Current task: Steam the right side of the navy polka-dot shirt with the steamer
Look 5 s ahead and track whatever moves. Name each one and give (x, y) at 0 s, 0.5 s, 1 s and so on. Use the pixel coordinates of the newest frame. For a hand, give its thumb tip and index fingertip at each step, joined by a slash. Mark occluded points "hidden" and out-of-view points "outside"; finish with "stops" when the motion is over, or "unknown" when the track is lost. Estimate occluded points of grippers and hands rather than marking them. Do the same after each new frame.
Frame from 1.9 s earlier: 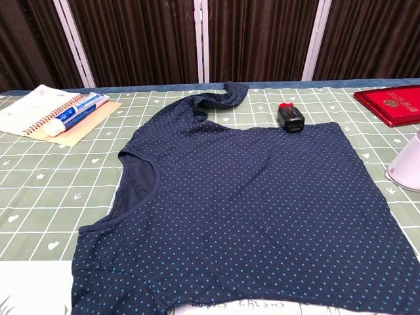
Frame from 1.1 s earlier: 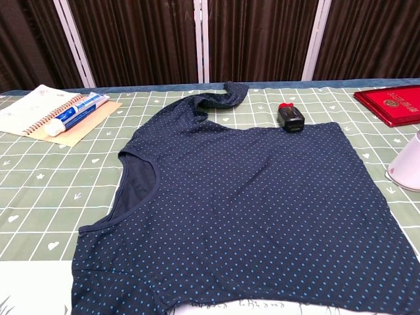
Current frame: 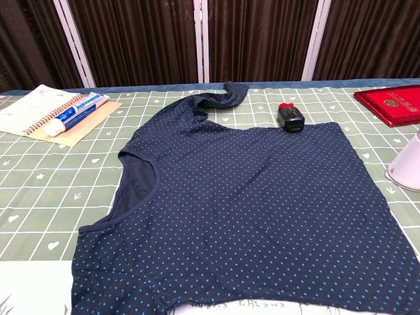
pale pink handheld steamer: (419, 164) (419, 163) (419, 154) (407, 142) (349, 142) (280, 181) (262, 208) (296, 200) (334, 189) (317, 209) (301, 249)
right robot hand: outside outside outside outside (375, 135)/(359, 115) (303, 168)/(281, 152) (286, 195)/(263, 180) (320, 189)/(300, 171) (357, 181)/(335, 162) (345, 199)/(319, 181) (333, 231)/(301, 215)

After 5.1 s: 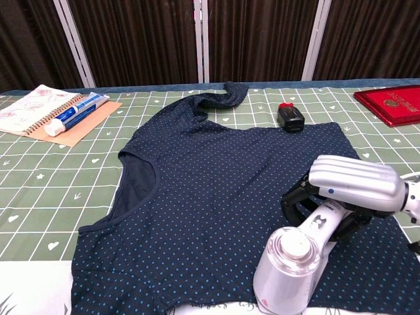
pale pink handheld steamer: (297, 259) (334, 220) (365, 188) (325, 216) (301, 229) (310, 211) (328, 193) (324, 206) (320, 202) (352, 145) (402, 122)
right robot hand: (330, 240)/(297, 224) (364, 207)/(333, 189) (393, 180)/(368, 160) (354, 204)/(325, 185) (330, 214)/(300, 197) (337, 199)/(310, 181) (353, 184)/(329, 165) (351, 195)/(325, 176) (347, 190)/(321, 172) (375, 136)/(359, 117) (419, 113)/(419, 98)

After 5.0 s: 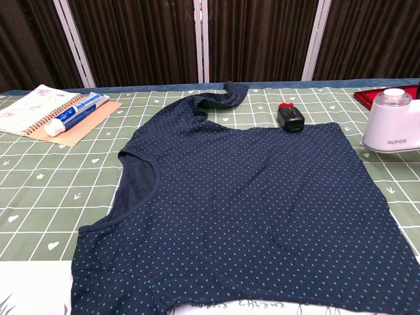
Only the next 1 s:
pale pink handheld steamer: (402, 122) (405, 142) (405, 148)
right robot hand: (419, 113)/(419, 98) (419, 130)/(414, 116) (419, 130)/(401, 100)

